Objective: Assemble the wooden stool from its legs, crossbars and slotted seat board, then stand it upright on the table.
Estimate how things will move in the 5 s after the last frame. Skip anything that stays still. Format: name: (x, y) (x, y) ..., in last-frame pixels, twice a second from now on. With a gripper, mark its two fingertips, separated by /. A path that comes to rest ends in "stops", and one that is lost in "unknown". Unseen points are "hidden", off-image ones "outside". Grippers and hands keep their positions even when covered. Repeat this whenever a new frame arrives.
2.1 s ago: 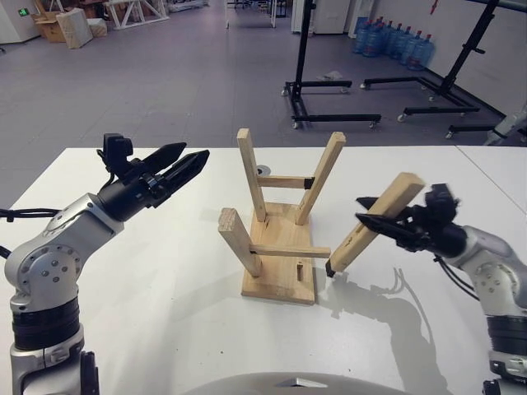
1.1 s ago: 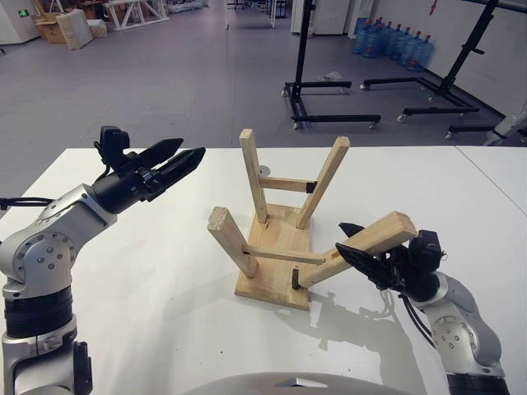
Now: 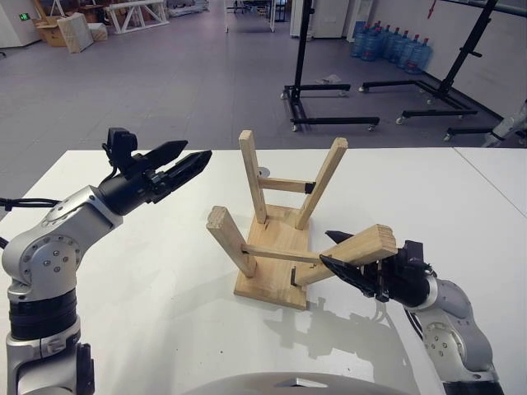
wooden stool: (275, 226) (263, 216) (248, 202) (240, 190) (236, 183) (237, 183) (237, 184) (239, 187) (241, 192) (243, 197) (240, 197)
wooden stool leg: (344, 257) (317, 243) (286, 226) (268, 212) (259, 204) (258, 204) (258, 205) (261, 208) (269, 213) (277, 219) (271, 219)
left gripper: (188, 141)/(212, 151) (198, 109)/(217, 115) (213, 54)/(222, 53) (237, 87)/(246, 86) (251, 121)/(260, 122) (246, 134)/(253, 129) (247, 161)/(248, 140) (229, 174)/(233, 150) (184, 166)/(202, 156) (139, 159)/(170, 163) (175, 173)/(197, 179)
right gripper: (325, 232)/(319, 256) (300, 220)/(293, 242) (273, 205)/(263, 223) (257, 192)/(246, 208) (249, 184)/(237, 199) (249, 185)/(237, 199) (249, 185)/(237, 200) (252, 188)/(239, 204) (258, 195)/(246, 211) (263, 201)/(254, 219) (256, 201)/(247, 219)

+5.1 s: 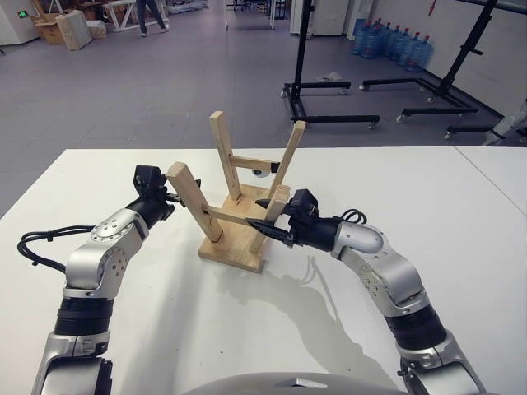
wooden stool: (239, 197) (251, 204) (258, 201) (266, 209) (275, 216) (286, 213) (290, 212) (292, 213) (291, 212) stops
wooden stool leg: (269, 219) (273, 226) (295, 219) (271, 232) (247, 244) (242, 233) (238, 228) (241, 227) (239, 228) (239, 228) (240, 216)
left gripper: (179, 176)/(200, 180) (186, 174)/(207, 176) (98, 158)/(128, 172) (148, 152)/(178, 165) (198, 146)/(227, 158) (234, 135)/(257, 146) (184, 107)/(202, 128) (182, 244)/(187, 277) (224, 202)/(236, 235) (238, 206)/(254, 229) (238, 189)/(249, 198)
right gripper: (254, 202)/(245, 219) (257, 219)/(243, 245) (322, 216)/(319, 249) (296, 209)/(289, 243) (269, 202)/(258, 236) (393, 130)/(394, 172) (423, 136)/(427, 171) (393, 203)/(397, 231) (353, 200)/(355, 228) (342, 201)/(342, 221) (338, 179)/(338, 189)

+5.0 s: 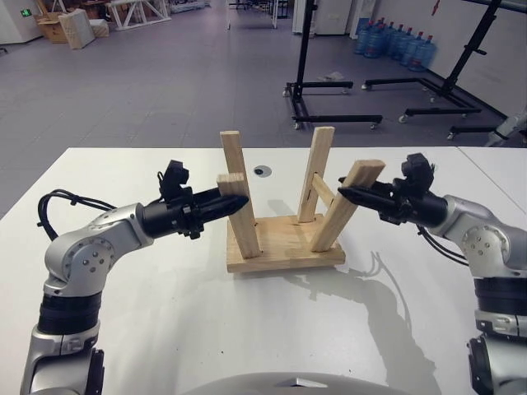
wooden stool: (288, 210) (290, 228) (289, 242) (289, 242) (290, 242) (289, 242) (288, 242) (290, 242) (283, 211) (274, 173) (269, 157)
wooden stool leg: (240, 216) (244, 200) (242, 210) (242, 210) (242, 209) (241, 210) (241, 211) (243, 209) (238, 200) (232, 191) (229, 185)
left gripper: (238, 189)/(249, 198) (239, 160)/(245, 156) (236, 176)/(243, 170) (226, 165)/(233, 142) (139, 245)/(155, 250) (196, 265)/(207, 304) (233, 258)/(243, 301) (234, 264)/(245, 289) (229, 219)/(237, 228) (223, 160)/(228, 155) (213, 128)/(214, 113)
right gripper: (338, 179)/(338, 189) (318, 161)/(314, 155) (310, 183)/(307, 173) (327, 162)/(324, 137) (442, 233)/(421, 237) (375, 260)/(360, 295) (344, 253)/(331, 293) (343, 263)/(332, 289) (335, 218)/(327, 228) (325, 156)/(319, 152) (326, 128)/(323, 115)

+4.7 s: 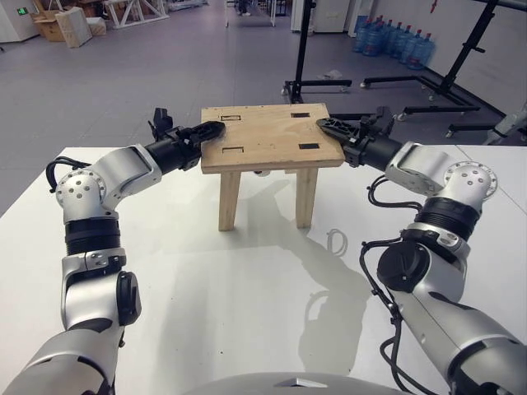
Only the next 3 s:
left gripper: (221, 136)/(225, 125) (207, 123)/(206, 105) (194, 109)/(188, 86) (121, 161)/(151, 159) (135, 177)/(162, 174) (144, 171)/(170, 168) (137, 173)/(163, 170)
right gripper: (321, 132)/(316, 122) (330, 126)/(328, 111) (338, 121)/(339, 100) (383, 177)/(353, 178) (381, 192)/(355, 190) (382, 190)/(357, 187) (375, 185)/(349, 183)

